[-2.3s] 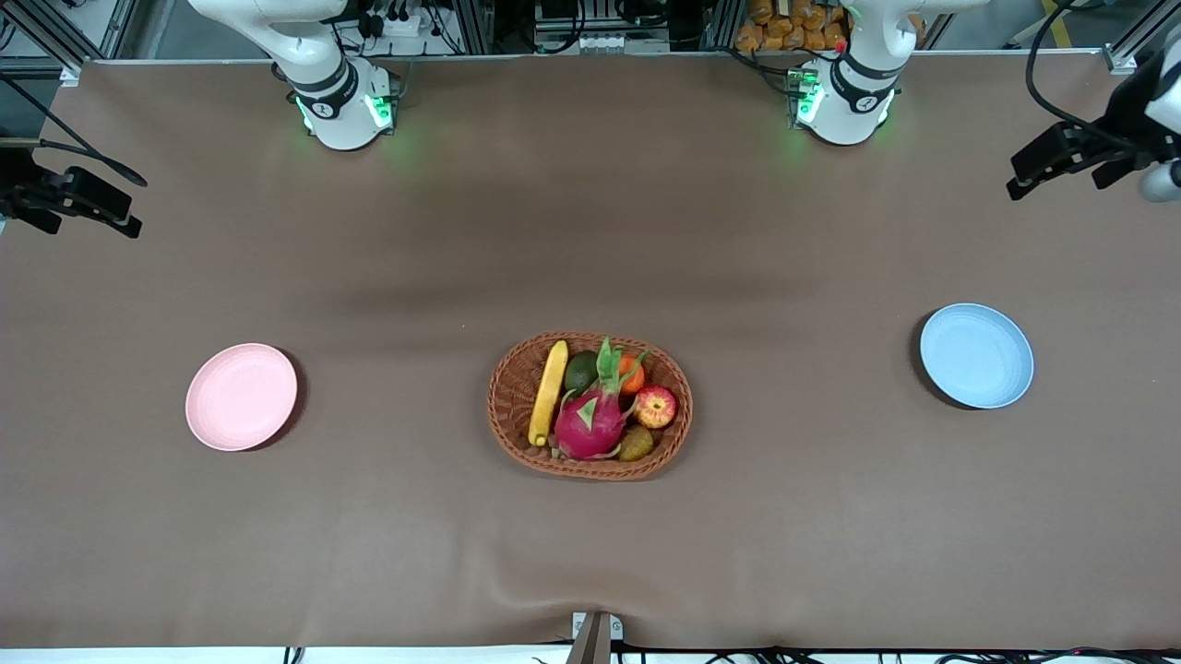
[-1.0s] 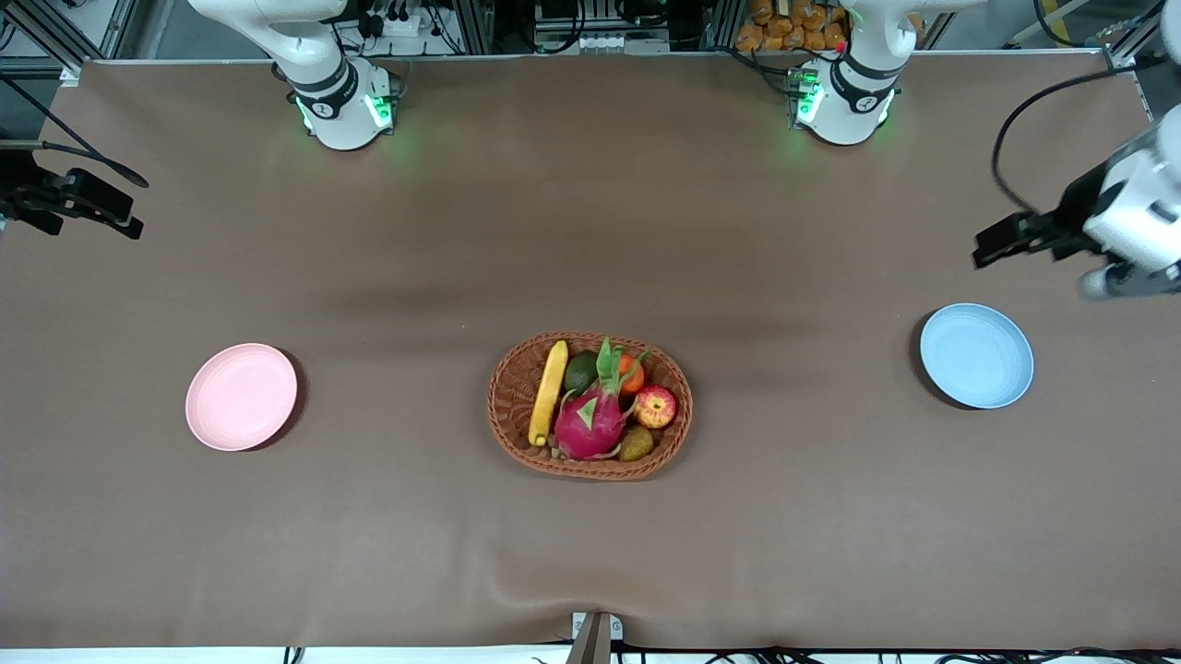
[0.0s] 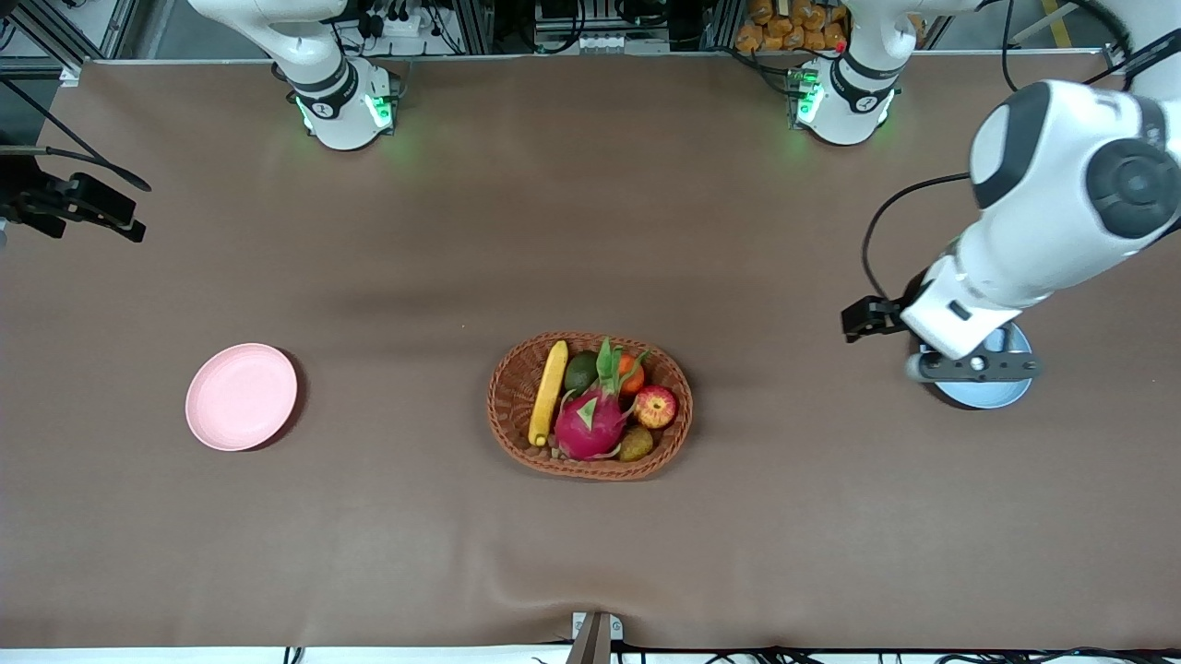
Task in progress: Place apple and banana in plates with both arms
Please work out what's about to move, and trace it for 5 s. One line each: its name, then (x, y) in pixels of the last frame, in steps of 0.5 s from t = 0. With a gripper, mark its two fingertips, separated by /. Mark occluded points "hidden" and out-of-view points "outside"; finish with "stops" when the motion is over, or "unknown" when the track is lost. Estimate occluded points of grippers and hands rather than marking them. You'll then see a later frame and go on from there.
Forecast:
robot's left gripper: (850, 336)/(916, 336) (779, 327)/(843, 329) (703, 355)/(761, 351) (640, 371)/(694, 368) (647, 394)/(694, 384) (648, 408)/(687, 384) (641, 417)/(667, 382) (658, 421)/(665, 378) (670, 425)/(665, 380) (668, 423)/(660, 378) (662, 424)/(656, 385)
robot's right gripper: (66, 232)/(140, 236) (61, 232)/(136, 237) (30, 230)/(108, 239) (26, 231)/(105, 240) (39, 233)/(118, 241) (28, 228)/(108, 236) (9, 222)/(94, 233) (19, 231)/(103, 241) (55, 236)/(138, 241) (163, 259)/(237, 252) (298, 288)/(360, 272)

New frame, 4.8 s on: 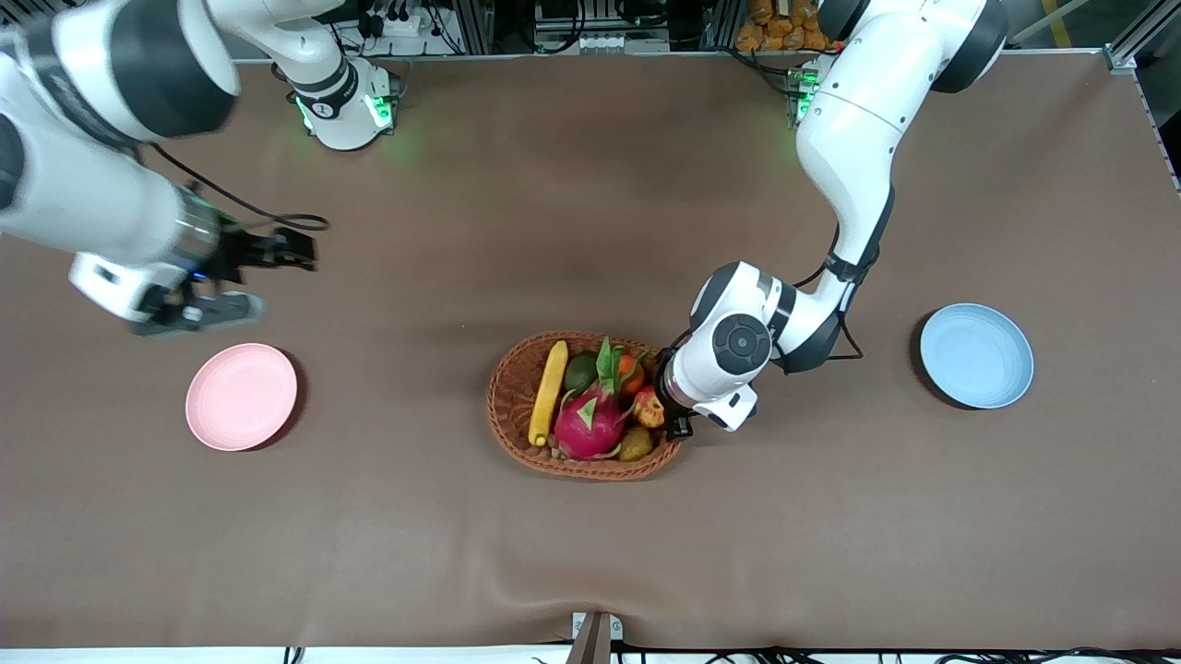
red apple: (651, 406) (660, 408) (697, 417) (839, 397) (917, 389) (948, 389) (980, 389) (978, 387) (953, 385) (980, 374) (995, 350)
yellow banana: (548, 391) (548, 391) (548, 391) (548, 391) (548, 391) (548, 391) (548, 391) (548, 391) (548, 391) (550, 389) (560, 367)
robot's left gripper: (663, 426)/(656, 381) (659, 427)/(657, 388) (707, 440)/(707, 396) (842, 408)/(854, 362) (961, 417)/(976, 374) (1012, 410)/(1038, 374) (1000, 413)/(1031, 384) (970, 410)/(1004, 388) (939, 405)/(973, 386) (970, 394)/(1003, 373) (987, 369)/(1015, 346)
robot's right gripper: (242, 276)/(309, 264) (358, 314)/(415, 295) (424, 359)/(477, 337) (519, 402)/(569, 384) (503, 427)/(554, 411) (510, 442)/(558, 427) (512, 446)/(551, 434) (516, 447)/(545, 438) (521, 446)/(541, 439) (528, 444)/(537, 441) (549, 420)/(559, 416)

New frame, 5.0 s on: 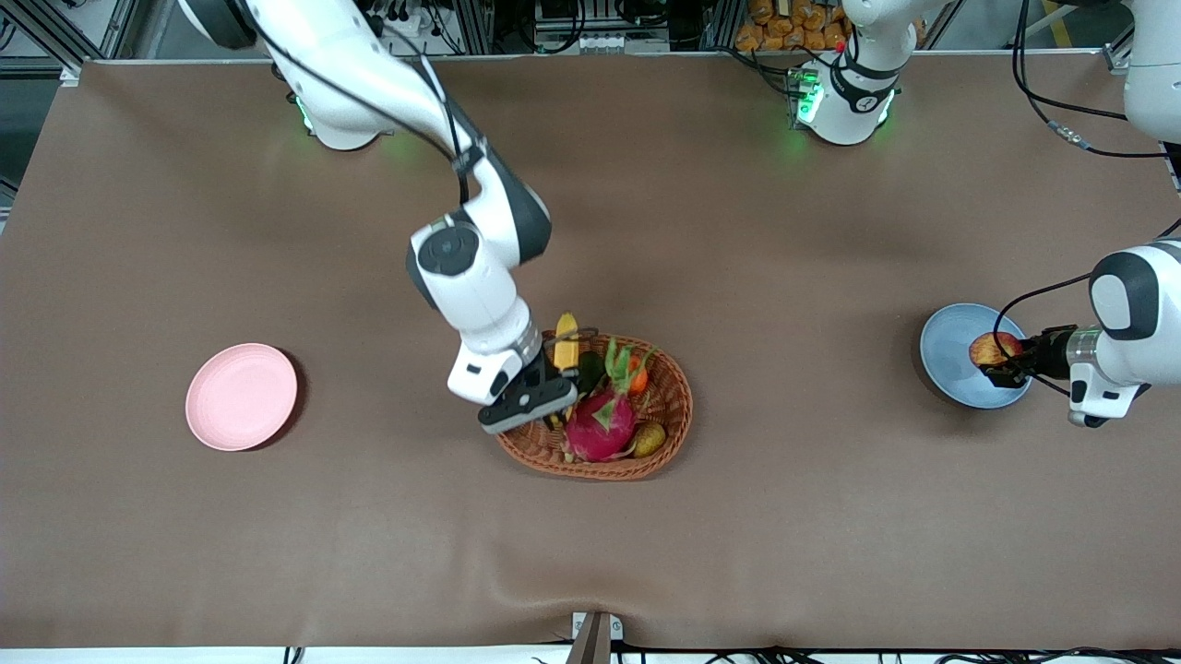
yellow banana: (563, 369) (512, 332) (408, 336) (293, 354) (255, 358) (246, 372) (236, 386) stops
robot's left gripper: (986, 370)/(1015, 347) (988, 377)/(1024, 348) (1014, 387)/(1059, 358) (1056, 367)/(1112, 339) (1069, 280)/(1146, 257) (1072, 258)/(1153, 238) (1057, 250)/(1138, 236) (1057, 239)/(1138, 227) stops
robot's right gripper: (549, 423)/(558, 419) (498, 390)/(509, 386) (388, 404)/(400, 400) (277, 421)/(288, 416) (236, 406)/(247, 403) (220, 420)/(230, 416) (178, 441)/(230, 420) (111, 364)/(183, 338) (39, 257)/(117, 246) (18, 215)/(96, 215) (23, 203)/(105, 201)

